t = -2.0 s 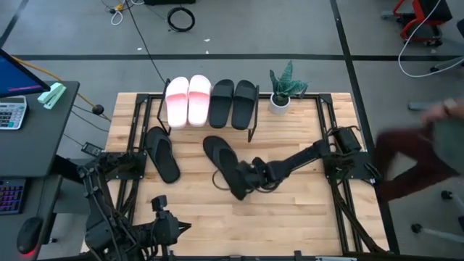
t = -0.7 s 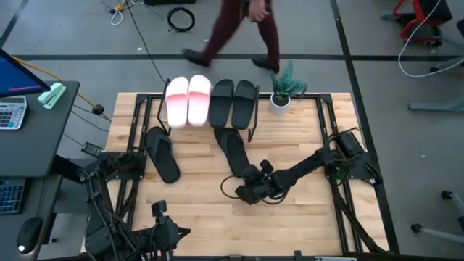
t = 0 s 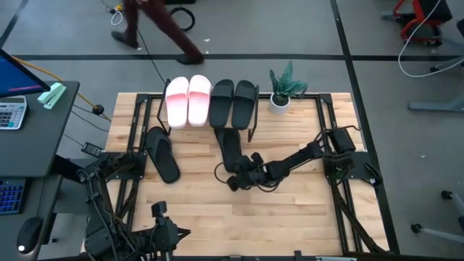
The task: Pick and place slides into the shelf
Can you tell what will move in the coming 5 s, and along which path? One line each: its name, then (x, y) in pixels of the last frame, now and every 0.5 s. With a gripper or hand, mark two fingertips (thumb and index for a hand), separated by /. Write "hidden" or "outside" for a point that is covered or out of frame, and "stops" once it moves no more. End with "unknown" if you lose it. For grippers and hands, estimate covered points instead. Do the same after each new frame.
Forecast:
black flip-flop: (229, 145) (230, 136) stops
black flip-flop: (162, 154) (162, 154) (162, 154) (162, 154) (162, 154) (162, 154) (162, 154) (162, 154) (162, 154) (181, 164) (196, 161)
robot's left gripper: (190, 231)/(190, 231) (191, 233)/(191, 233) (192, 233)/(192, 234) (192, 233)/(193, 234) (192, 216)/(192, 217) (176, 186)/(176, 186) (162, 153)/(164, 153) (169, 146)/(175, 147) (170, 144)/(172, 145) (194, 160)/(194, 160) (206, 156)/(206, 156)
robot's right gripper: (234, 165)/(234, 165) (232, 156)/(232, 156) (229, 158)/(229, 158) (228, 160)/(229, 160) (228, 163)/(228, 163) (257, 156)/(257, 156) (257, 157)/(257, 156) (257, 154)/(257, 153) (260, 154)/(260, 154) (265, 155)/(265, 154) (265, 155)/(265, 154)

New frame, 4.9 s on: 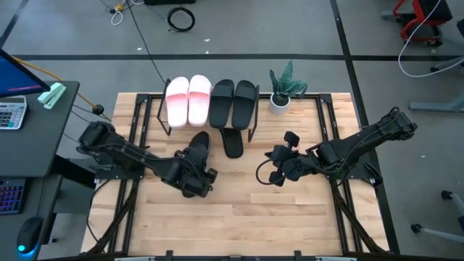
black flip-flop: (196, 163) (196, 152) (207, 146) (207, 146) (200, 144) (208, 139) (210, 138) (211, 140) (211, 143) (211, 142) (211, 137)
black slide: (221, 104) (221, 104) (222, 102) (222, 102) (222, 102) (224, 96) stops
robot's left gripper: (206, 158)/(206, 158) (207, 146)/(207, 146) (216, 137)/(220, 140) (213, 141)/(218, 145) (209, 142)/(209, 142) (215, 134)/(216, 134) (220, 136)/(222, 137) (220, 145)/(225, 150) (211, 167)/(212, 168) (213, 162)/(213, 162) (213, 152)/(213, 152)

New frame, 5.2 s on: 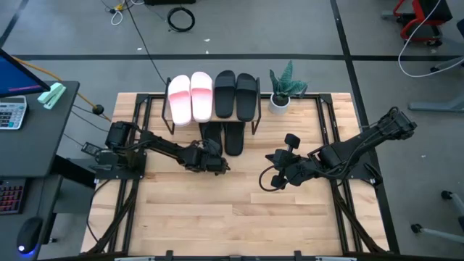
robot's left gripper: (213, 151)/(213, 151) (215, 151)/(215, 151) (206, 155)/(207, 157) (169, 147)/(170, 149) (178, 163)/(178, 164) (170, 152)/(171, 153) (178, 160)/(178, 161) (175, 150)/(175, 152) (179, 144)/(179, 145) (178, 142)/(178, 142) (181, 144)/(181, 146)
robot's right gripper: (265, 157)/(266, 157) (265, 157)/(265, 157) (269, 160)/(269, 159) (298, 145)/(298, 145) (295, 170)/(295, 169) (306, 162)/(306, 161) (301, 162)/(301, 161) (297, 147)/(296, 146) (294, 139)/(294, 139) (292, 143)/(292, 142) (292, 143)/(292, 142)

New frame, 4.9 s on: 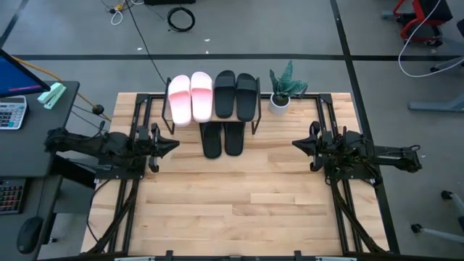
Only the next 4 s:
hand on the left: outside outside outside outside outside outside outside (3, 246)/(8, 231) (10, 241)/(21, 224)
robot's left gripper: (179, 142)/(180, 144) (183, 144)/(184, 145) (184, 146)/(185, 148) (174, 145)/(174, 146) (173, 163)/(173, 164) (177, 167)/(177, 169) stops

